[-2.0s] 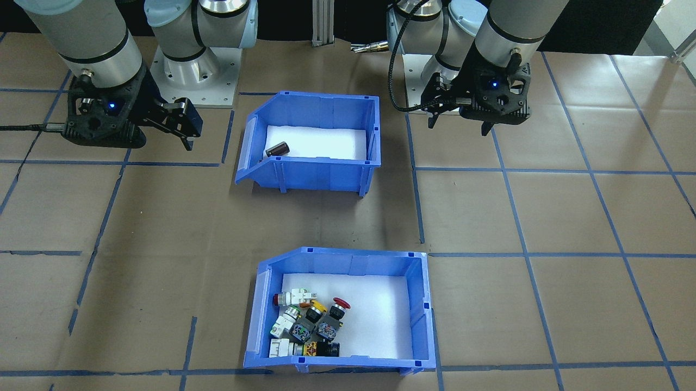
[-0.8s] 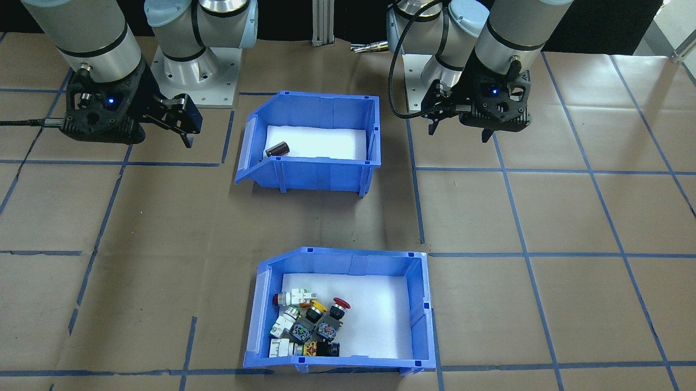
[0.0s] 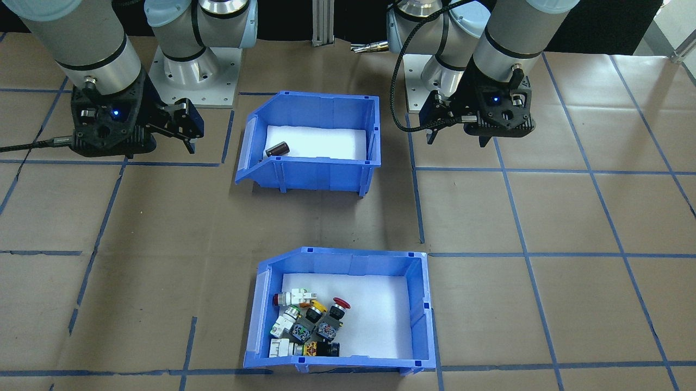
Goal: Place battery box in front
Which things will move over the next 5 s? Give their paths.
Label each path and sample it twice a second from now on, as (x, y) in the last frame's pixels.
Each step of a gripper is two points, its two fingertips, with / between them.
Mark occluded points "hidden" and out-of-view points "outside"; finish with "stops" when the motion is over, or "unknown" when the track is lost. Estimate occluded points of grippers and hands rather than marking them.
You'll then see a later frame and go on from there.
blue bin of push buttons: (341, 311) (341, 311) (341, 311) (341, 311) (341, 311) (341, 311) (341, 311) (341, 311) (341, 311) (329, 318) (301, 326)
left gripper: (193, 153)/(129, 157) (208, 179)/(147, 203) (232, 217)/(209, 224) (257, 257)/(278, 242) (314, 268)/(328, 251) (363, 274)/(367, 259) (370, 275)/(373, 260) (369, 278)/(372, 266) (367, 282)/(369, 272) (352, 283)/(355, 273) (321, 283)/(324, 274)
right gripper: (430, 143)/(483, 147) (424, 148)/(475, 148) (418, 143)/(464, 137) (412, 135)/(453, 125) (395, 110)/(427, 102) (381, 89)/(402, 82) (377, 87)/(389, 77) (361, 90)/(370, 79) (343, 93)/(348, 82) (338, 100)/(341, 91) (334, 107)/(337, 101)

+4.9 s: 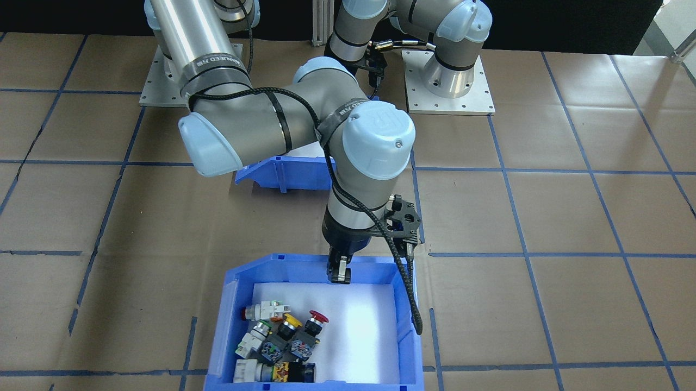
blue bin of black batteries: (311, 143) (313, 146) (332, 167) (363, 201) (393, 235) (371, 265) (334, 295) (304, 316) (296, 311) (298, 311) (302, 311)
blue bin of push buttons: (318, 326) (215, 328) (153, 305) (120, 264) (87, 224) (83, 212) (89, 207) (93, 204) (93, 203) (98, 199) (104, 194)
left gripper: (338, 283)/(340, 274) (228, 283)/(233, 273) (162, 259)/(167, 250) (126, 219)/(131, 211) (90, 179)/(94, 172) (87, 168)/(90, 161) (93, 164)/(95, 158) (97, 162)/(99, 155) (98, 161)/(100, 154) (103, 157)/(105, 151) (109, 153)/(112, 147)
right gripper: (335, 106)/(338, 100) (330, 113)/(333, 106) (347, 133)/(349, 127) (378, 164)/(381, 157) (409, 194)/(413, 187) (389, 224)/(394, 216) (356, 254)/(360, 246) (329, 276)/(334, 268) (324, 274)/(328, 265) (332, 279)/(337, 268) (343, 284)/(348, 271)

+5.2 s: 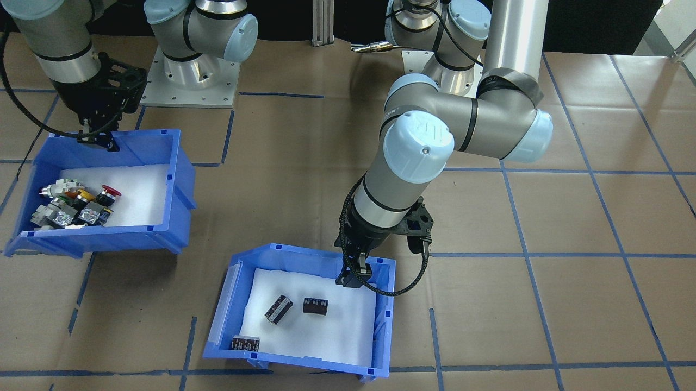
blue bin of push buttons: (107, 192) (135, 173) (167, 165) (200, 161) (231, 164) (261, 167) (281, 170) (288, 171) stops
left gripper: (112, 151)/(114, 146) (140, 135)/(142, 129) (174, 128)/(176, 123) (208, 124)/(209, 119) (240, 128)/(241, 122) (271, 131)/(272, 126) (291, 134)/(292, 128) (293, 137)/(295, 127) (284, 140)/(287, 123) (219, 143)/(248, 126) (153, 146)/(210, 131)
right gripper: (348, 287)/(352, 273) (379, 239)/(407, 222) (404, 191)/(445, 177) (424, 148)/(474, 138) (424, 132)/(475, 129) (424, 116)/(476, 119) (425, 107)/(478, 112) (429, 106)/(483, 110) (437, 109)/(490, 112) stops

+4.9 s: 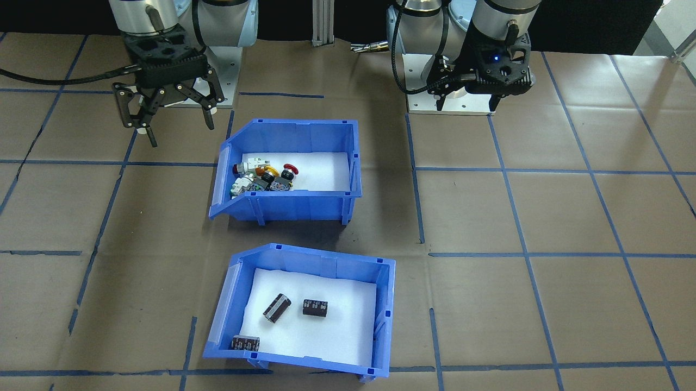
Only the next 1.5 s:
left gripper: (154, 147)/(211, 129) (145, 145)/(202, 138) (136, 144)/(192, 146) (128, 142)/(185, 153)

